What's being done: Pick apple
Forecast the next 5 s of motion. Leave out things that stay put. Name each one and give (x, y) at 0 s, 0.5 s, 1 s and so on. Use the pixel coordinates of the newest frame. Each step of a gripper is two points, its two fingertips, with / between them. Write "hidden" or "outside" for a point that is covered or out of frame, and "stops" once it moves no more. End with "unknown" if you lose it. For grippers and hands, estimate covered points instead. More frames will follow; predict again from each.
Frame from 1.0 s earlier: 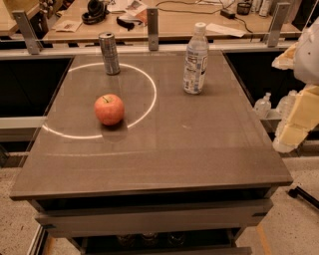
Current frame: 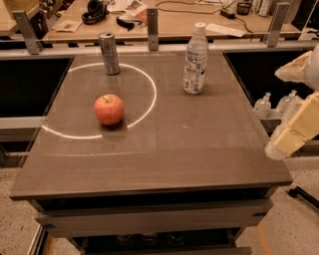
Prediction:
robot gripper: (271, 153)/(277, 73) (234, 161)/(254, 87) (193, 169)/(227, 99) (190, 167)/(226, 99) (182, 162)/(224, 100) (167, 154)/(205, 94) (151, 151)/(186, 93) (135, 149)/(166, 94) (125, 143)/(153, 90) (114, 139)/(142, 87) (104, 135)/(132, 85)

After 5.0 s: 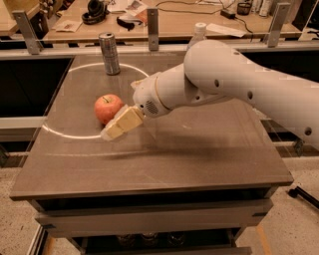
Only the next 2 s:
red apple: (109, 110) (109, 110) (109, 108) (110, 105) (110, 102)
robot gripper: (104, 135)/(132, 85) (101, 135)/(127, 86) (100, 130)/(123, 87) (100, 123)/(119, 87) (100, 115)/(115, 88)

